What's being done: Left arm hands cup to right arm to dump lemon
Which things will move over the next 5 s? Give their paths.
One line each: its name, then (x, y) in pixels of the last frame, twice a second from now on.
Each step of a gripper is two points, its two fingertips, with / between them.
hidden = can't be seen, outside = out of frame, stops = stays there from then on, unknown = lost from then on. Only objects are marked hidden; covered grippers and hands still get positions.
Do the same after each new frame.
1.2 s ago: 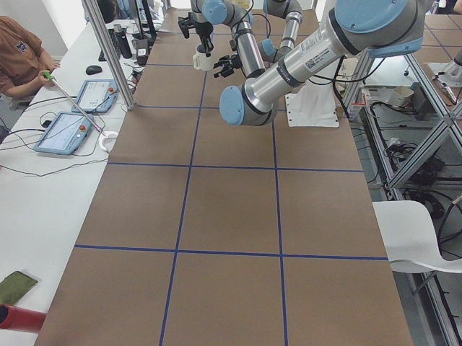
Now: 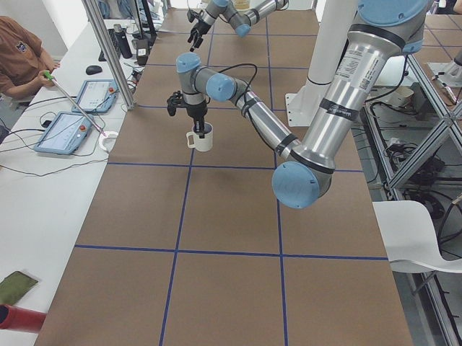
white mug: (201, 138) (209, 158) (217, 179) (222, 191) (224, 196) stops
robot's left gripper: (203, 139)/(203, 138) (209, 166)/(209, 165) (215, 186)/(215, 185) (224, 197)/(224, 197) (225, 201)/(225, 195) (213, 199)/(216, 181) (205, 219)/(209, 196) (209, 234)/(211, 209) (209, 236)/(210, 211) (202, 235)/(204, 210) (202, 245)/(205, 221)
robot's right gripper: (193, 53)/(191, 45) (201, 29)/(198, 22) (211, 20)/(207, 13) (211, 19)/(207, 12) (212, 19)/(208, 12) (215, 16)/(211, 9) (220, 7)/outside (231, 6)/(230, 0) (235, 10)/(235, 5) (235, 13)/(235, 7) (235, 14)/(234, 8)

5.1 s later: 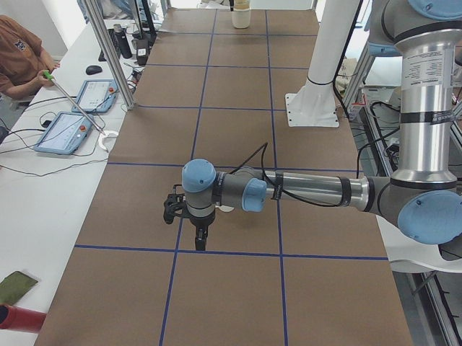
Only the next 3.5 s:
robot's left gripper: (203, 246)/(206, 222) (201, 249)/(205, 224) (198, 245)/(201, 220) (197, 243)/(201, 219) (199, 239)/(202, 215) (198, 236)/(202, 211) (199, 238)/(202, 213) (197, 243)/(201, 217)

